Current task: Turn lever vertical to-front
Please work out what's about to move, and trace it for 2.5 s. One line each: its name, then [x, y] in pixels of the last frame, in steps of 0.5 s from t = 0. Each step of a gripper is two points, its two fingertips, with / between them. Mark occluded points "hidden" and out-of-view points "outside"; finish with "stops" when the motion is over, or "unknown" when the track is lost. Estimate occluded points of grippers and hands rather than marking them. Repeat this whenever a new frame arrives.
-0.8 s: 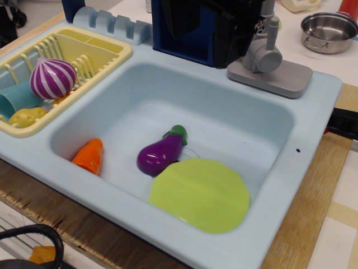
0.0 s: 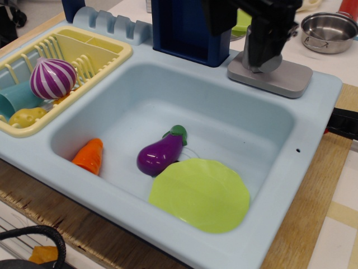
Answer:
gray faucet lever: [268, 49] [268, 49] [268, 49] [268, 50] [263, 52] [260, 56]
black robot gripper: [216, 35]/[255, 66] [242, 23]/[280, 53] [262, 30]/[284, 52] [261, 34]/[273, 44] [249, 41]/[258, 49] [175, 62]/[183, 68]

